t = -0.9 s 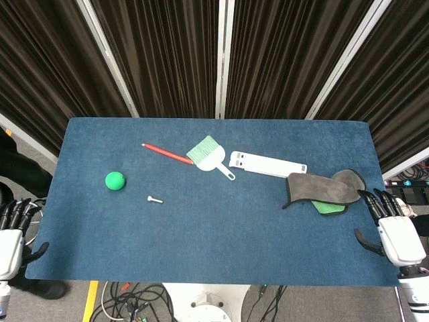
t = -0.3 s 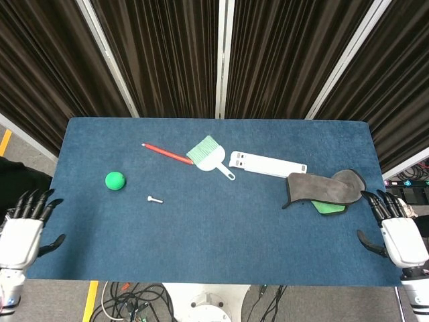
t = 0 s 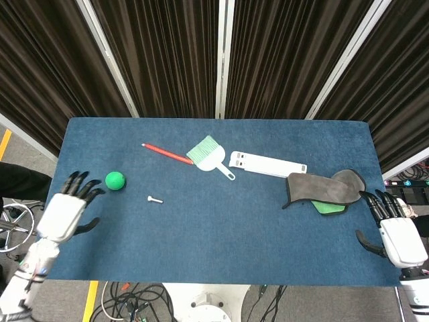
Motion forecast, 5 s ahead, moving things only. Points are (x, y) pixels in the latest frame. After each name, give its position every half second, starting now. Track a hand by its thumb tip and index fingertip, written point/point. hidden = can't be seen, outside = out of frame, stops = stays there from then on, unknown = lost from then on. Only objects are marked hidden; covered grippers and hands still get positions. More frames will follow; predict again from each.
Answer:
small white bolt: (155, 200) (155, 200) (155, 200) hidden hidden (164, 200) (167, 197) (164, 195) stops
left robot hand: (99, 219)/(105, 192) (140, 209)/(151, 187) (156, 201)/(161, 180) (160, 201)/(165, 182) (164, 202)/(167, 187) (168, 202)/(169, 193) (169, 199)/(169, 193) (165, 198)/(165, 191) (160, 197)/(162, 187) (140, 193)/(143, 169) (81, 211)/(77, 177)
right robot hand: (357, 231)/(359, 192) (359, 231)/(362, 192) (363, 231)/(366, 192) (364, 232)/(368, 192) (365, 232)/(369, 193) (364, 232)/(368, 192) stops

